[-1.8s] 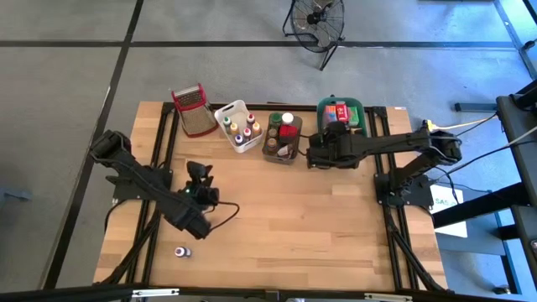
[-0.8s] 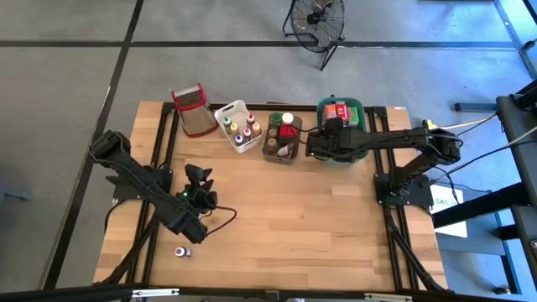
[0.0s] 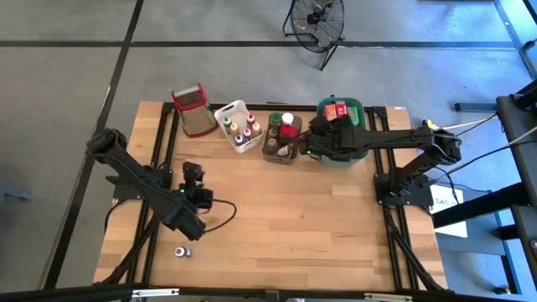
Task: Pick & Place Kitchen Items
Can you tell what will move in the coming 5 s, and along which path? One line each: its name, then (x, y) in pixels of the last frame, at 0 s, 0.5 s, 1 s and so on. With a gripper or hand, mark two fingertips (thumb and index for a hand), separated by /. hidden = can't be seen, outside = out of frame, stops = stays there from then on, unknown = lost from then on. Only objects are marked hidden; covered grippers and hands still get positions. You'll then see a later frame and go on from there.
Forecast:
robot's left gripper: (205, 171)/(204, 182) (183, 195)/(182, 209) (177, 230)/(177, 244) (169, 247)/(171, 261) (177, 246)/(180, 259) (177, 243)/(181, 255) (179, 244)/(182, 256) (180, 243)/(183, 255) (183, 245)/(185, 257) (188, 245)/(189, 253) (203, 233)/(203, 241)
robot's right gripper: (314, 127)/(326, 121) (302, 143)/(313, 135) (280, 164)/(290, 155) (263, 187)/(270, 176) (257, 199)/(263, 186) (257, 201)/(263, 188) (257, 205)/(262, 192) (257, 206)/(262, 192) (257, 206)/(262, 192) (258, 211)/(262, 197) (260, 224)/(261, 208)

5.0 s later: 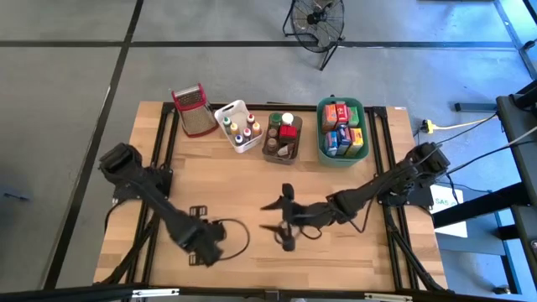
hand on the left: outside outside outside outside (207, 292)/(206, 281) (209, 286)/(204, 277) (211, 279)/(203, 273) (211, 276)/(203, 272) (207, 283)/(201, 277) outside outside
robot's left gripper: (203, 233)/(203, 241) (228, 199)/(227, 208) (241, 143)/(241, 151) (237, 99)/(239, 106) (240, 108)/(241, 115) (242, 112)/(244, 118) (242, 116)/(244, 122) (242, 116)/(244, 124) (241, 115)/(243, 123) (234, 102)/(237, 110) (219, 110)/(220, 111)
robot's right gripper: (260, 224)/(261, 208) (285, 259)/(280, 242) (289, 212)/(294, 198) (289, 196)/(294, 183) (286, 187)/(290, 175) (286, 188)/(290, 175) (286, 188)/(290, 175) (287, 188)/(290, 175) (287, 188)/(290, 175) (293, 186)/(296, 174) (324, 179)/(324, 178)

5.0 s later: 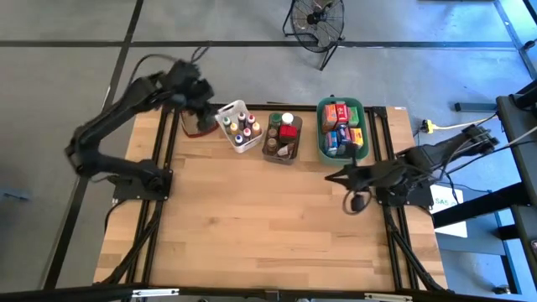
robot's left gripper: (219, 110)/(220, 111) (220, 139)/(220, 139) (224, 156)/(224, 156) (223, 170)/(223, 170) stops
robot's right gripper: (324, 179)/(324, 178) (327, 188)/(327, 188) (328, 187)/(328, 187) (328, 184)/(328, 184) (336, 180)/(336, 180) (337, 186)/(337, 186) stops

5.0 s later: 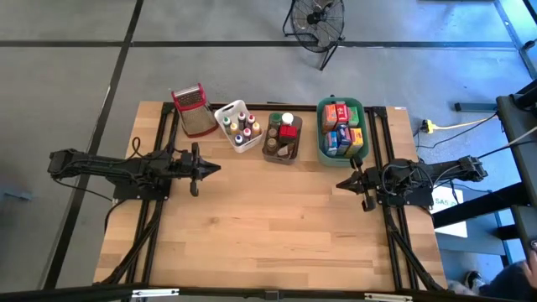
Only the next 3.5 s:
hand on the right: (523, 264)/(532, 251) (517, 256)/(529, 245) (514, 253)/(525, 242) (513, 259)/(524, 249) (513, 266)/(523, 256) outside outside outside

